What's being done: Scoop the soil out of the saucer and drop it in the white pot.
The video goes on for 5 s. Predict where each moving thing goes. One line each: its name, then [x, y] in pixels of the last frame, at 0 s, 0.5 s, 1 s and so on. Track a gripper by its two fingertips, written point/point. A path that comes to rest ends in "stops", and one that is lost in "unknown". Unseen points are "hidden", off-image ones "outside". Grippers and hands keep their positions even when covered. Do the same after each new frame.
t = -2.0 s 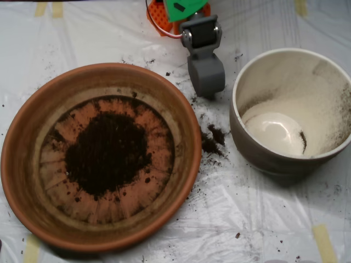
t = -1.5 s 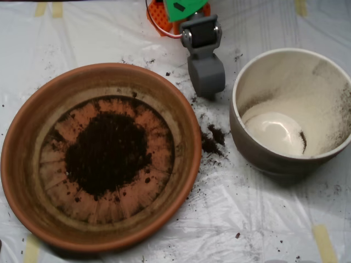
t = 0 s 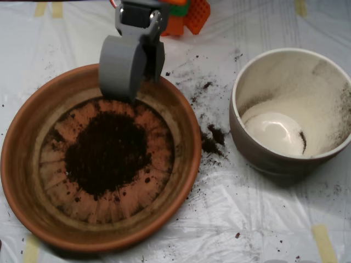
gripper: [137, 84]/[116, 91] [117, 97]/[83, 114] [102, 121]/[64, 147] [97, 135]/[63, 163] [97, 138]/[68, 167] [83, 149]/[69, 161] [84, 149]/[84, 149] [89, 129]/[89, 129] [122, 117]/[122, 117] [171, 97]/[171, 97] [247, 100]/[248, 100]

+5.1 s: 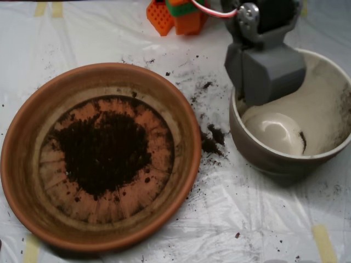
gripper: [267, 97]/[268, 97] [297, 93]/[343, 106] [302, 90]/outside [226, 114]/[233, 138] [105, 124]/[69, 150] [108, 127]/[79, 165] [106, 139]/[78, 182] [108, 150]/[98, 171] [98, 165]/[97, 166] [105, 148]/[104, 148] [127, 120]/[127, 121]

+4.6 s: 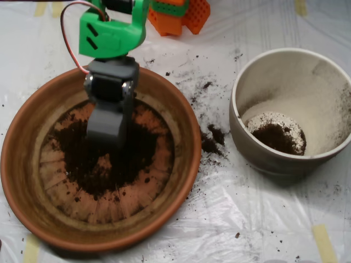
gripper: [107, 142]/[107, 143] [136, 115]/[136, 115] [209, 93]/[210, 93] [290, 88]/[292, 88] [298, 89]/outside [280, 97]/[323, 120] [163, 111]/[150, 137] [127, 126]/[113, 165] [126, 131]/[119, 176] [131, 145]/[128, 177] [124, 157]/[124, 158]

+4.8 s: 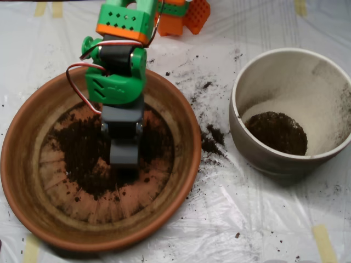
gripper: [125, 155]/[124, 163] [111, 165]/[111, 166] [114, 146]/[114, 146] [166, 114]/[166, 114] [277, 86]/[277, 86] [303, 83]/outside [295, 89]/outside [232, 97]/[247, 119] [115, 105]/[77, 126] [85, 115]/[41, 144] [88, 130]/[51, 165]

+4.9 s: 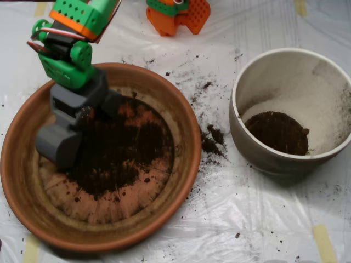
gripper: [91, 126]/[55, 161] [66, 144]/[51, 157] [49, 155]/[49, 156] [73, 138]/[72, 138] [153, 95]/[153, 95] [254, 79]/[255, 79] [293, 72]/[347, 75] [291, 68]/outside [197, 83]/[197, 101] [115, 105]/[77, 137] [103, 126]/[65, 169]

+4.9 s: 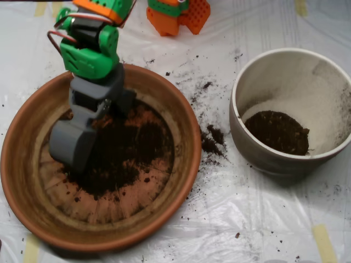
gripper: [105, 123]/[67, 164] [98, 140]/[71, 174] [86, 146]/[71, 165] [76, 155]/[71, 161] [70, 165]/[70, 165] [120, 142]/[120, 142] [180, 107]/[180, 107] [281, 83]/[281, 83] [285, 87]/outside [231, 96]/[256, 123] [142, 111]/[135, 149]

